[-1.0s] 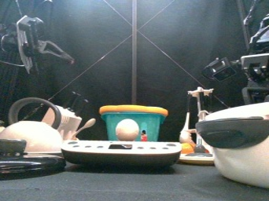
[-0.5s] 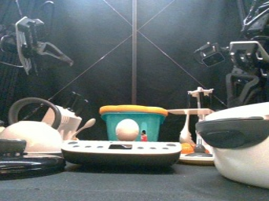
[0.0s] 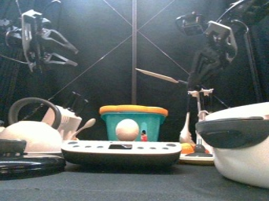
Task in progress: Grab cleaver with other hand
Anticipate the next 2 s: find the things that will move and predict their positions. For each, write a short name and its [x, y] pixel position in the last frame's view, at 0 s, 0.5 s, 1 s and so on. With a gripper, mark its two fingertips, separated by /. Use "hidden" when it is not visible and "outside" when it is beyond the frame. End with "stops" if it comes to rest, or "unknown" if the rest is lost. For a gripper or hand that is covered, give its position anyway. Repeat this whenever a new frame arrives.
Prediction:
toy cleaver with white blade and black handle: [166, 78] [143, 83] [130, 80] [125, 78] [124, 79]
left gripper: [77, 52]/[77, 65] [95, 56]/[92, 71] [106, 60]/[102, 75] [109, 65]/[106, 75] [107, 68]/[105, 73]
right gripper: [193, 89]/[190, 86] [172, 93]/[169, 89] [159, 91]/[157, 87] [153, 89]/[151, 85] [153, 90]/[151, 86]

